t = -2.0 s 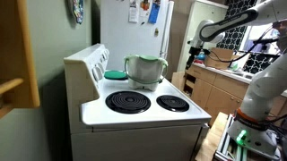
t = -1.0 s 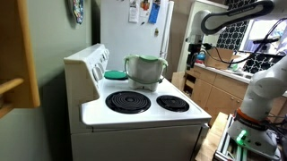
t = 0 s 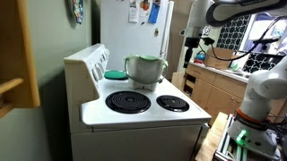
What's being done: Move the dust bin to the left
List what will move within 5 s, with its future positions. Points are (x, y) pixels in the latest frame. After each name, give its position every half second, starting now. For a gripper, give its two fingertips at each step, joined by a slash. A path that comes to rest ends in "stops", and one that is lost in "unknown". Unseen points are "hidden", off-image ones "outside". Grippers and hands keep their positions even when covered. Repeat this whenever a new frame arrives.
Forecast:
gripper: (186, 65)/(185, 68) (181, 68)/(184, 75) (170, 73)/(174, 83) (167, 74)/(172, 84) (162, 73)/(167, 85) (159, 75)/(162, 88) (156, 75)/(159, 88) (147, 76)/(148, 89) (146, 75)/(146, 89) (145, 75)/(146, 86) (145, 78)/(145, 83)

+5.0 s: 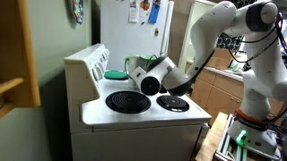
white dust bin with green handle: (145, 73) (145, 73) (145, 73) (145, 73) (143, 72) (139, 72) (137, 71) stops
gripper: (145, 78)/(145, 83) (145, 79)/(145, 82) (144, 76)/(144, 86) (144, 78)/(144, 86) (142, 80)/(142, 82) (139, 77)/(139, 78) (137, 72)/(137, 73) (136, 73)/(136, 74) (132, 67)/(132, 68) (130, 60)/(130, 60) (130, 55)/(130, 55)

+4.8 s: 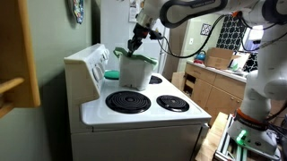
white dust bin with green handle: (136, 70) (138, 70) (139, 71) (141, 71) (142, 70) (142, 70) (139, 69) (136, 68) (133, 60) (132, 53) (131, 50)
gripper: (130, 56)/(129, 56) (130, 55)/(129, 55) (129, 47)/(128, 46) (133, 42)/(132, 41) (134, 40)/(133, 40) (135, 39)/(134, 39) (133, 37)/(133, 36) (133, 35)/(133, 34) (134, 28)/(134, 27) (133, 13)/(132, 11) (132, 14)/(132, 13)

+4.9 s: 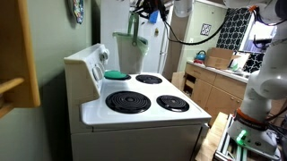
white dust bin with green handle: (131, 51) (131, 45) (130, 39) (128, 33) (125, 27) (131, 22) (138, 26) (140, 37) (140, 39) (139, 41) (139, 50)
gripper: (132, 14)/(132, 13) (133, 14)/(133, 13) (134, 0)/outside outside outside outside outside outside outside (142, 0)/outside (139, 5)/(138, 4)

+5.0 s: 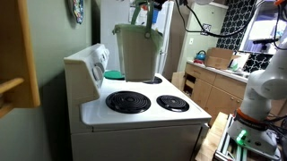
white dust bin with green handle: (139, 50) (147, 61) (156, 69) (164, 76) (171, 78) (174, 80) (176, 81) (176, 82) stops
gripper: (139, 5)/(138, 4) (145, 11)/(145, 10) (155, 26)/(154, 25) (163, 33)/(162, 32) (170, 35)/(169, 34) (174, 38)/(174, 37) (176, 38)/(175, 38) (176, 39)/(176, 38) (180, 42)/(174, 33) (183, 43)/(174, 28) (184, 42)/(174, 27)

